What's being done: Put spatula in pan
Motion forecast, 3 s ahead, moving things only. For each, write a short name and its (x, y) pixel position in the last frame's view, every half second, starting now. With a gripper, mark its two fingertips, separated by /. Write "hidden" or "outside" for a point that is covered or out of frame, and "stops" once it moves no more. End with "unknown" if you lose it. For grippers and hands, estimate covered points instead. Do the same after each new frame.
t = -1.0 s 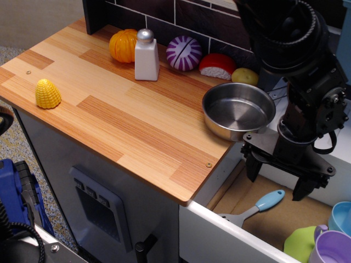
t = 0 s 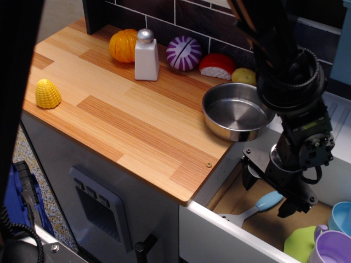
grey spatula with blue handle: (250, 211) (250, 211) (250, 211) (252, 210) (246, 189) (262, 160) (252, 103)
black robot gripper: (247, 190)/(280, 216) (254, 195)/(281, 218) (258, 197)/(279, 213) (259, 195)/(274, 208) (254, 176)/(270, 190) (269, 152)/(287, 166) (263, 100)/(280, 114)

